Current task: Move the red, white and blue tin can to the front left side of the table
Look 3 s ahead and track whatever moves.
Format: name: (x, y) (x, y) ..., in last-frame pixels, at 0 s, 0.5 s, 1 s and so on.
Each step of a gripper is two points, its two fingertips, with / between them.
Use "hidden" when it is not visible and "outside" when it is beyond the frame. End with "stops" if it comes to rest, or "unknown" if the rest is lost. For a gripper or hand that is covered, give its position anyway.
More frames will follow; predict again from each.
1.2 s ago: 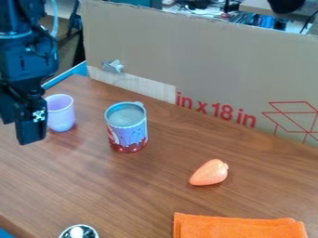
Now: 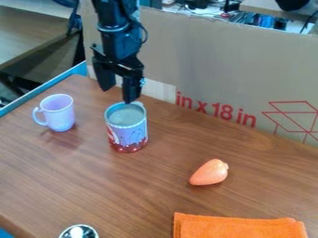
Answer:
red, white and blue tin can: (127, 127) (127, 127) (127, 127) (114, 140) (82, 158) (49, 177) (40, 182)
black robot gripper: (107, 90)/(130, 102) (126, 91)/(149, 103) (131, 98)/(154, 109) (118, 129)/(141, 139) (88, 141)/(111, 151) (59, 153)/(80, 164) (50, 123)/(71, 136)

